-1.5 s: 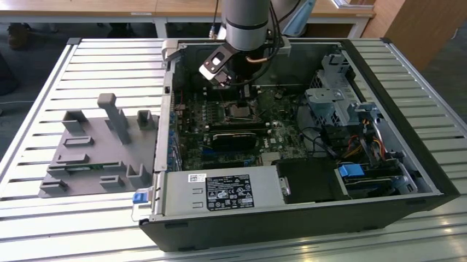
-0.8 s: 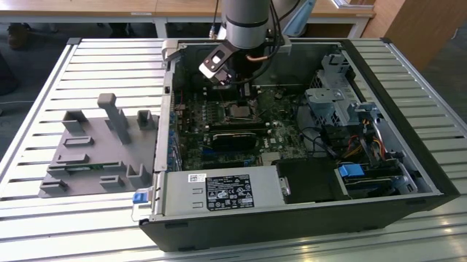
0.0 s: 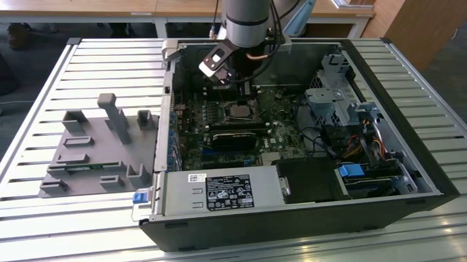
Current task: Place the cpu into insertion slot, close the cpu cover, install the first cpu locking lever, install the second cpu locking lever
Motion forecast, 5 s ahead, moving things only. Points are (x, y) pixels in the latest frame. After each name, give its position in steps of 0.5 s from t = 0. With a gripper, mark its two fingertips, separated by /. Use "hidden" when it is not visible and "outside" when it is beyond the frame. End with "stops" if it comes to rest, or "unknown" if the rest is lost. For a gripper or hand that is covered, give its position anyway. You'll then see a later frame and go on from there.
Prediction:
gripper: (242, 110)/(242, 109) (242, 109)/(242, 108) (242, 108)/(242, 107) (242, 106)/(242, 105) (242, 102)/(242, 102) (242, 98)/(242, 98) (243, 98)/(242, 98) (243, 100)/(243, 99) (245, 100)/(244, 99) (246, 99)/(245, 98) (248, 98)/(248, 98)

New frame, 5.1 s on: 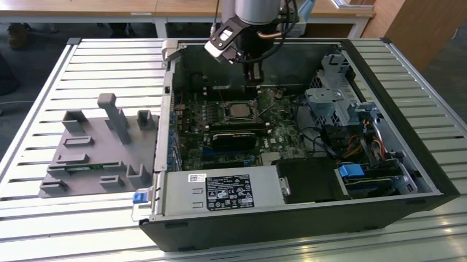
gripper: (249, 98)/(249, 98) (253, 98)/(253, 98) (256, 98)/(256, 98) (258, 98)/(258, 98) (259, 99)/(259, 98) (261, 99)/(261, 98) (264, 99)/(264, 98) (265, 99)/(265, 98) (267, 99)/(266, 98) stops

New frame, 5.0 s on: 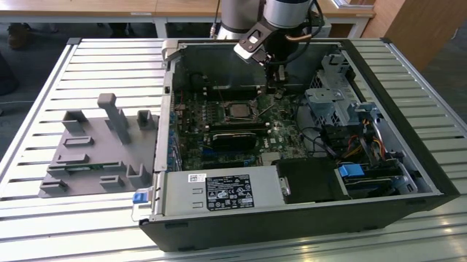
gripper: (269, 99)/(269, 98) (270, 98)/(270, 98) (271, 98)/(271, 98) (273, 98)/(273, 97) (275, 98)/(274, 97) (277, 97)/(277, 97) (278, 98)/(278, 97) stops

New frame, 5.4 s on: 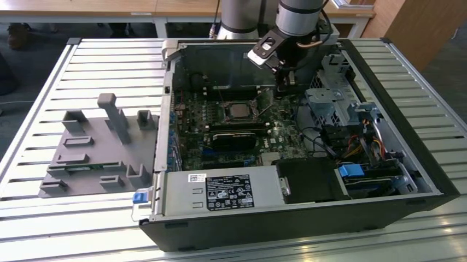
metal cpu locking lever: (265, 109) (264, 108) (262, 107) (261, 107) (259, 105) (258, 104) (257, 103) (256, 103) stops
gripper: (277, 101)/(277, 100) (274, 101)/(274, 101) (271, 101)/(271, 101) (269, 101)/(269, 101) (265, 102)/(265, 101) (263, 102)/(263, 101) (262, 102)/(262, 101) (260, 102)/(260, 102) (257, 102)/(257, 102) (255, 103)/(255, 102) (252, 103)/(252, 103)

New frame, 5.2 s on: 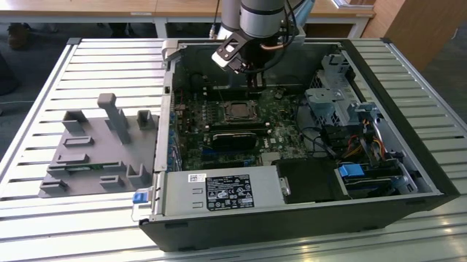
gripper: (250, 103)/(250, 103) (247, 105)/(247, 104) (246, 106)/(246, 105) (242, 106)/(242, 106) (240, 106)/(240, 106) (240, 106)/(239, 106) (239, 106)/(239, 106) (239, 106)/(239, 105) (239, 104)/(239, 103) (240, 100)/(240, 100) (240, 95)/(240, 94)

